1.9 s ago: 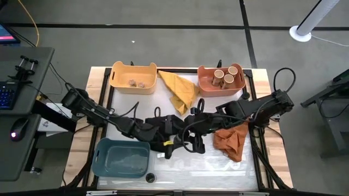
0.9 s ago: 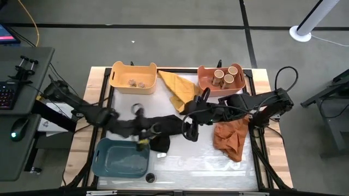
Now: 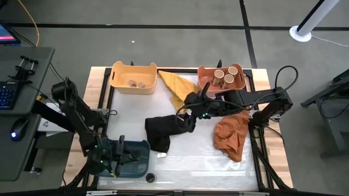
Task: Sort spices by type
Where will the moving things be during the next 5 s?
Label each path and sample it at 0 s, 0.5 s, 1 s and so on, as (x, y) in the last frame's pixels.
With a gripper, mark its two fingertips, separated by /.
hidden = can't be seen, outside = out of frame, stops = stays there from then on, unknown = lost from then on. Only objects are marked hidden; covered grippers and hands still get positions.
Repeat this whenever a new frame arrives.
black-lidded spice jar: (134, 156) (137, 156) (137, 154) (142, 152) (143, 155) (141, 159) (139, 163) (138, 165) (138, 166) (139, 166) (138, 159)
robot's left gripper: (138, 155)/(138, 159) (140, 155)/(140, 159) (140, 151)/(140, 159) (141, 150)/(140, 160) (141, 152)/(140, 161) (141, 154)/(140, 164) (143, 154)/(142, 163) (141, 152)/(142, 160) (138, 163)/(140, 169) (138, 163)/(141, 169) (131, 151)/(134, 155)
robot's right gripper: (179, 115)/(183, 107) (178, 111)/(183, 104) (178, 110)/(183, 104) (178, 110)/(183, 104) (178, 110)/(183, 104) (179, 110)/(184, 104) (180, 111)/(185, 104) (183, 111)/(188, 103) (185, 111)/(189, 103) (186, 106)/(191, 98) (185, 106)/(190, 98)

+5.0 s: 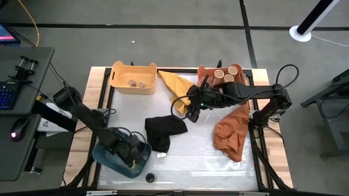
teal plastic bin: (122, 153) (123, 151) (123, 150) (123, 150) (123, 150) (123, 150) (123, 150) (123, 150) (127, 150) (131, 150) (131, 147)
black cloth: (163, 131) (163, 131) (163, 131) (163, 131) (163, 131) (163, 131) (163, 131) (163, 131) (164, 129) (165, 126) (166, 122)
black-lidded spice jar: (138, 159) (140, 143) (142, 137) (146, 134) (146, 134) (147, 130) (160, 130) (172, 131) (173, 132) (169, 132) (156, 134)
robot's left gripper: (131, 151)/(134, 155) (139, 138)/(140, 142) (144, 135)/(144, 139) (148, 132)/(149, 135) (150, 132)/(150, 135) (150, 131)/(150, 137) (137, 133)/(138, 142) (142, 160)/(142, 162) (155, 153)/(155, 153) (155, 135)/(155, 135) (144, 121)/(144, 121)
robot's right gripper: (185, 106)/(190, 98) (158, 123)/(159, 115) (149, 137)/(149, 128) (151, 135)/(151, 126) (149, 135)/(149, 126) (150, 134)/(151, 126) (163, 129)/(164, 121) (174, 133)/(174, 125) (174, 133)/(175, 125) (173, 133)/(173, 125) (157, 134)/(157, 126)

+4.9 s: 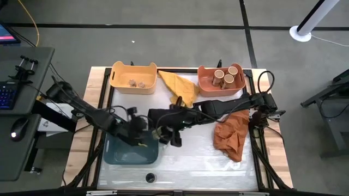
black-lidded spice jar: (158, 133) (147, 138) (149, 138) stops
robot's left gripper: (148, 124)/(148, 124) (135, 113)/(135, 113) (138, 117)/(138, 117) (141, 132)/(141, 132) (141, 138)/(141, 138) (139, 138)/(139, 138) (138, 150)/(138, 150) (147, 173)/(146, 178) (153, 186)/outside (151, 175)/(150, 187) (153, 169)/(151, 185)
robot's right gripper: (161, 134)/(162, 126) (148, 139)/(148, 131) (152, 141)/(152, 134) (153, 143)/(154, 133) (152, 141)/(152, 132) (153, 137)/(153, 127) (163, 148)/(163, 138) (191, 165)/(190, 154) (205, 177)/(207, 164) (206, 180)/(211, 169) (203, 178)/(209, 167)

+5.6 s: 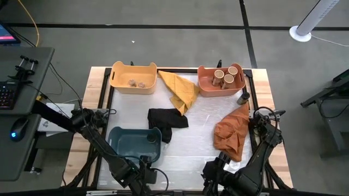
black-lidded spice jar: hidden hidden (157, 170) (143, 144) (141, 138) (143, 139) stops
robot's left gripper: (152, 171)/(149, 185) (153, 171)/(151, 180) (161, 178)/(159, 185) (139, 129)/(141, 136) (139, 138)/(141, 143) (142, 134)/(145, 141) (142, 135)/(145, 144) (135, 118)/(139, 127) (134, 115)/(137, 124) (133, 108)/(138, 115) (137, 90)/(143, 94)
robot's right gripper: (202, 174)/(207, 163) (202, 174)/(207, 163) (201, 173)/(207, 162) (199, 169)/(204, 159) (198, 168)/(203, 157) (197, 168)/(203, 157) (196, 167)/(202, 157) (189, 153)/(196, 143) (192, 108)/(200, 101) (241, 101)/(242, 101) (247, 96)/(247, 96)

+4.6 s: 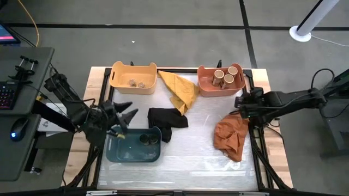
black-lidded spice jar: hidden hidden hidden hidden hidden (197, 112) (192, 115) (190, 116) (190, 116) (190, 116) hidden
robot's left gripper: (133, 103)/(138, 109) (138, 86)/(145, 91) (141, 75)/(146, 81) (137, 72)/(143, 78) (137, 71)/(143, 78) (137, 72)/(143, 78) (150, 80)/(155, 87) (182, 99)/(183, 108) (194, 104)/(195, 115) (192, 109)/(192, 121) (193, 111)/(193, 122)
robot's right gripper: (243, 101)/(244, 101) (247, 96)/(247, 96) (247, 95)/(247, 95) (241, 96)/(241, 96) (225, 99)/(225, 99) (201, 108)/(201, 108) (188, 107)/(188, 107) (204, 94)/(204, 94) (205, 97)/(205, 97) stops

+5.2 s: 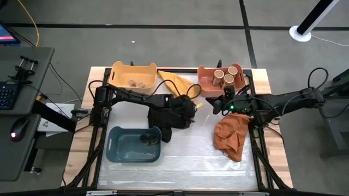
robot's left gripper: (194, 110)/(195, 121) (194, 112)/(194, 119) (179, 97)/(179, 104) (133, 115)/(133, 121) (134, 139)/(132, 146) (137, 136)/(137, 143) (136, 137)/(136, 145) (138, 135)/(140, 143) (136, 138)/(139, 145) (137, 134)/(140, 144) (135, 102)/(140, 111)

